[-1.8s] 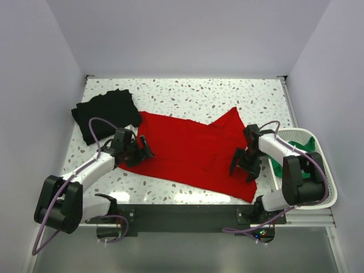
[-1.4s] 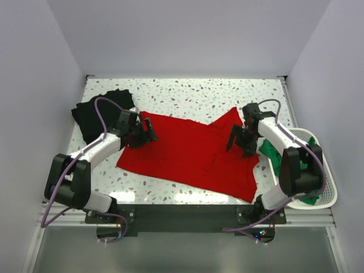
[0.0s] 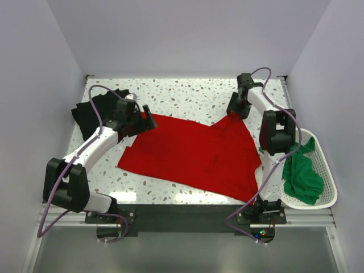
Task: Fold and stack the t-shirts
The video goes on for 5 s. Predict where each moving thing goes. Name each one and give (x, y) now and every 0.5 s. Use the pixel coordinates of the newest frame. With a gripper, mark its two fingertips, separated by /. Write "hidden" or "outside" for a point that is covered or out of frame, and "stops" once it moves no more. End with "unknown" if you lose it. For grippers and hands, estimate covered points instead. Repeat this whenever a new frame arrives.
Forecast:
red t-shirt: (196, 154) (196, 154) (196, 154) (196, 153) (197, 153) (197, 153) (197, 153) (197, 152) (199, 151) (202, 149) (202, 148)
robot's left gripper: (141, 131)/(156, 125) (140, 132)/(155, 127) (139, 133)/(154, 127) (137, 133)/(152, 128) (140, 122)/(156, 119) (146, 110)/(154, 109) (143, 106)/(149, 105) (144, 107)/(149, 106) (150, 107)/(150, 107) (155, 104)/(155, 104) (156, 98)/(156, 98)
robot's right gripper: (229, 116)/(238, 119) (229, 110)/(237, 113) (233, 112)/(234, 112) (240, 115)/(240, 115) (251, 119)/(251, 119) (253, 121)/(253, 121) (252, 123)/(252, 123) (252, 124)/(252, 124) (252, 125)/(252, 125) (258, 114)/(258, 114) (261, 117)/(261, 117)

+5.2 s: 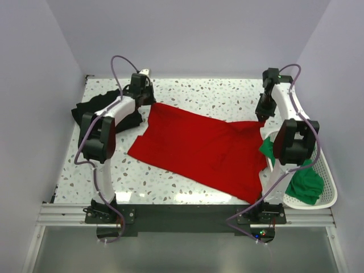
red t-shirt: (202, 149) (201, 155) (200, 160) (200, 161) (199, 161) (199, 162) (196, 163) (193, 164) (190, 165) stops
robot's left gripper: (155, 100)/(155, 100) (148, 107)/(148, 107) (143, 114)/(143, 114) (130, 119)/(142, 118) (140, 122)/(154, 121) (153, 123)/(166, 121) (151, 131)/(164, 129) (138, 142)/(152, 138) (133, 148)/(148, 144) (132, 149)/(147, 145) (130, 153)/(145, 148)
robot's right gripper: (261, 122)/(261, 122) (258, 145)/(258, 145) (251, 164)/(251, 164) (244, 173)/(253, 176) (242, 169)/(252, 173) (245, 165)/(255, 169) (247, 160)/(256, 163) (249, 149)/(256, 152) (245, 144)/(250, 146) (244, 146)/(245, 146) (249, 148)/(249, 148)

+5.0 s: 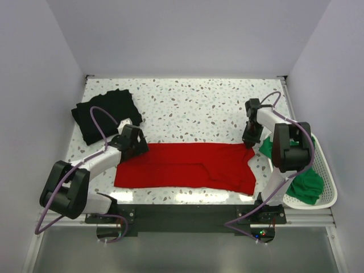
robot's left gripper: (130, 153)/(145, 148) (130, 143)/(146, 138) (134, 147)/(150, 143) (138, 153)/(153, 148) stops
robot's right gripper: (249, 148)/(249, 148) (243, 130)/(251, 132) (214, 157)/(221, 157) (210, 174)/(215, 174) (212, 174)/(217, 174) (214, 176)/(218, 176) (217, 171)/(222, 170) (209, 171)/(216, 170) (206, 178)/(212, 177) (212, 176)/(219, 174) (217, 175)/(220, 174)

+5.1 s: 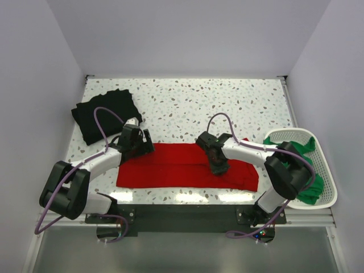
robot's right gripper: (218, 174)/(220, 174) (212, 177)/(213, 177) (209, 181)/(212, 180) (216, 173)/(225, 172) (224, 174)/(233, 174) (204, 175)/(211, 174) (202, 178)/(208, 177) (206, 177)/(212, 176) (212, 179)/(216, 178) (213, 179)/(213, 179) (207, 182)/(207, 182)

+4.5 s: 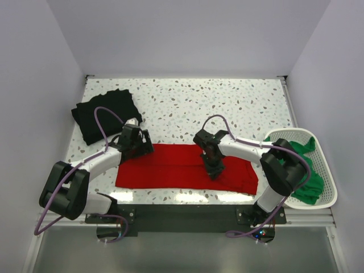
red t-shirt: (188, 167) (188, 168) (188, 168) (188, 168) (188, 168) (188, 167) (188, 156) (188, 146) (188, 142) (189, 143) (195, 143)
robot's left gripper: (138, 153)/(153, 148) (138, 153)/(153, 148) (138, 153)/(153, 148) (136, 153)/(152, 149) (136, 150)/(152, 146) (136, 156)/(152, 152) (139, 166)/(154, 162) (143, 161)/(158, 158) (145, 162)/(160, 160) (152, 167)/(167, 166) (170, 176)/(183, 176)
robot's right gripper: (212, 179)/(213, 179) (207, 182)/(207, 182) (205, 183)/(206, 183) (196, 180)/(208, 177) (219, 162)/(229, 163) (224, 165)/(233, 165) (217, 127)/(227, 127) (215, 117)/(225, 118) (214, 125)/(224, 126) (214, 125)/(224, 126) (210, 116)/(221, 117)

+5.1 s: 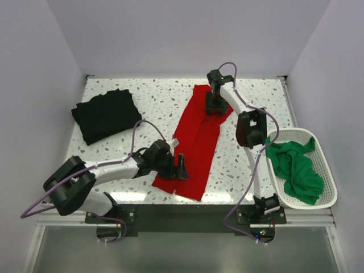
robot's left gripper: (174, 177)/(188, 178) (192, 184)/(204, 187) (188, 167)/(202, 173) (167, 178)/(177, 181) (164, 187)/(172, 188) (164, 188)/(172, 189) (164, 189)/(171, 190) (169, 191)/(174, 191) (170, 192)/(174, 192) (173, 195)/(173, 195) (174, 188)/(174, 188)
robot's right gripper: (210, 115)/(220, 116) (205, 112)/(218, 112) (204, 100)/(218, 102) (213, 169)/(223, 169) (218, 192)/(224, 193) (221, 199)/(227, 200) (219, 199)/(222, 200) (220, 200)/(220, 200) (219, 200)/(220, 200) (219, 200)/(219, 200) (220, 194)/(220, 194)

